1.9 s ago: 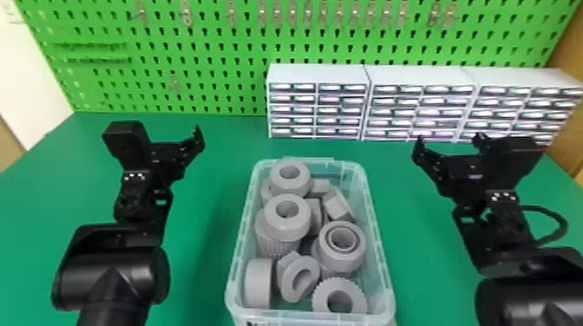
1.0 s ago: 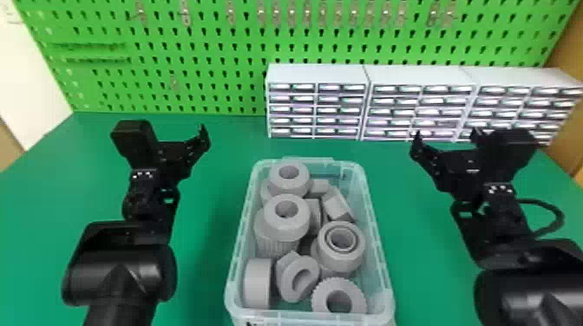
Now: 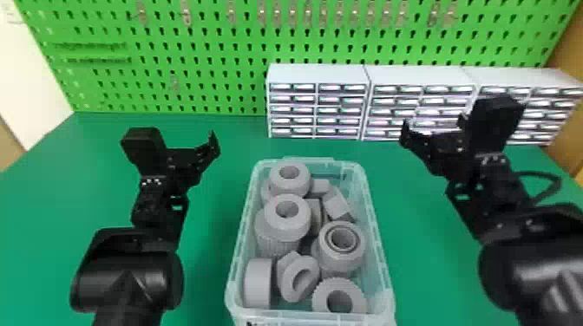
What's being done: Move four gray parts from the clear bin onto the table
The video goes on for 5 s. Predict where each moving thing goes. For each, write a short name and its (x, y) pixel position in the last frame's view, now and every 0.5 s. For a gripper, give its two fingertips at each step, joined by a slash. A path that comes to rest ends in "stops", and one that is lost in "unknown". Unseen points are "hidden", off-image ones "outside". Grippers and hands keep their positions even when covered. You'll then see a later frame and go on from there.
robot's left gripper: (166, 134)/(215, 133) (171, 139)/(220, 138) (173, 142)/(221, 141) (173, 145)/(221, 144) (171, 147)/(219, 147) (171, 148)/(219, 148) (173, 148)/(220, 148) (174, 150)/(221, 149) (177, 152)/(224, 151) (178, 151)/(225, 150) (181, 150)/(228, 149)
robot's right gripper: (409, 119)/(460, 113) (406, 104)/(458, 100) (402, 107)/(451, 103) (391, 122)/(437, 116) (366, 131)/(409, 123) (345, 138)/(385, 128) (328, 155)/(366, 144) (318, 169)/(355, 158) (308, 188)/(343, 175) (303, 199)/(338, 187) (293, 198)/(328, 188)

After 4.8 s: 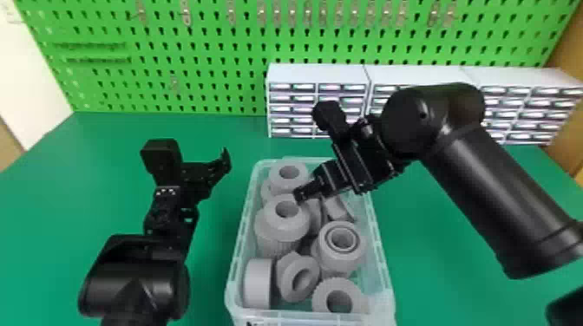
gray ring: (287, 218) (287, 218) (287, 218) (287, 218) (292, 219) (293, 211) (294, 204) (294, 197) (305, 172) (339, 147) (370, 145)
robot's right gripper: (297, 199)/(332, 187) (289, 200)/(323, 189) (287, 205)/(320, 195) (290, 211)/(323, 200) (295, 211)/(315, 205) (302, 210)/(311, 207) (304, 208)/(312, 205) (300, 194)/(309, 190) (311, 169)/(320, 165) (346, 144)/(355, 141) (381, 135)/(391, 134)

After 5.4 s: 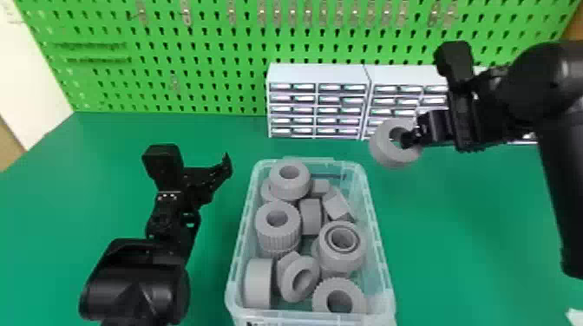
gray ring: (395, 143) (421, 156) (439, 176) (440, 207) (438, 247) (439, 254) (440, 261) stops
robot's right gripper: (406, 142)/(416, 142) (431, 154)/(442, 154) (450, 176)/(461, 176) (449, 208)/(459, 208) (449, 252)/(459, 253) (453, 261)/(463, 263) (443, 261)/(469, 264) (443, 257)/(469, 260) (439, 198)/(465, 200) (419, 165)/(445, 165) (389, 149)/(414, 146)

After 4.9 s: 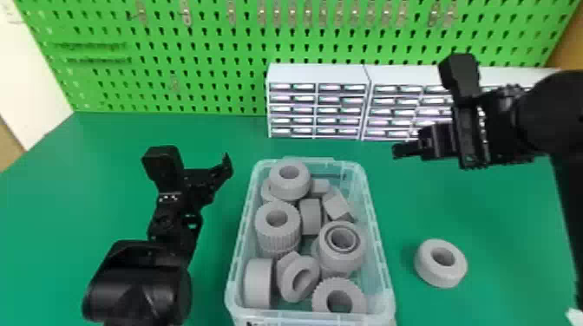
robot's left gripper: (182, 158)/(228, 155) (182, 158)/(228, 155) (181, 158)/(227, 155) (179, 159)/(225, 156) (177, 160)/(223, 158) (175, 157)/(221, 155) (171, 151)/(217, 149) stops
robot's right gripper: (395, 152)/(420, 150) (364, 145)/(389, 140) (341, 153)/(364, 146) (332, 167)/(355, 159) (322, 189)/(344, 180) (318, 207)/(339, 197) (317, 219)/(338, 208) (317, 232)/(338, 221) (316, 243)/(336, 232) (318, 254)/(339, 243) (320, 258)/(336, 249)

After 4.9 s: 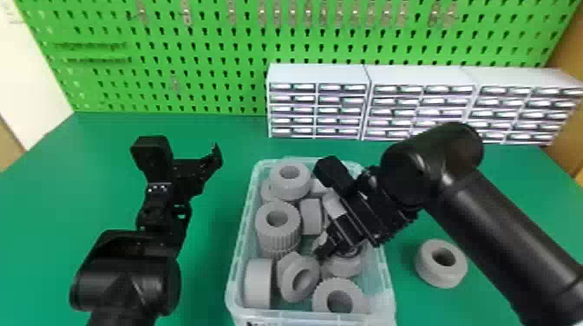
gray bearing: (344, 251) (341, 247) (337, 244) (333, 236) (328, 214) (337, 187) (363, 170) (397, 165) (432, 168) (465, 178) (492, 199)
robot's right gripper: (319, 259)/(338, 247) (323, 253)/(331, 248) (320, 253)/(328, 248) (313, 244)/(321, 239) (306, 221)/(315, 216) (315, 191)/(324, 187) (341, 170)/(350, 167) (374, 166)/(384, 164) (408, 167)/(418, 166) (441, 174)/(452, 174) (467, 194)/(478, 194)

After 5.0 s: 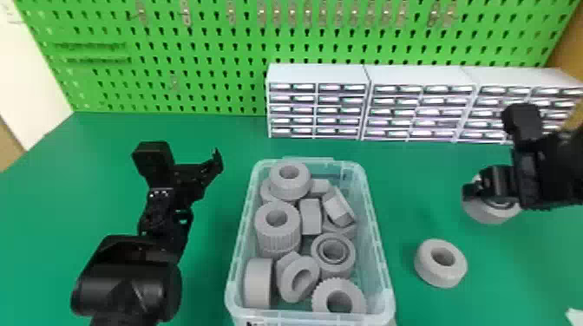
gray bearing: (492, 199) (515, 231) (517, 259) (515, 270) (509, 272) (505, 272) stops
robot's right gripper: (467, 194)/(478, 194) (489, 222)/(501, 224) (492, 248)/(504, 251) (489, 260)/(501, 263) (483, 264)/(495, 266) (476, 261)/(503, 266) (469, 240)/(498, 243) (456, 201)/(485, 203) (427, 179)/(454, 178) (396, 171)/(421, 168) (374, 170)/(398, 166)

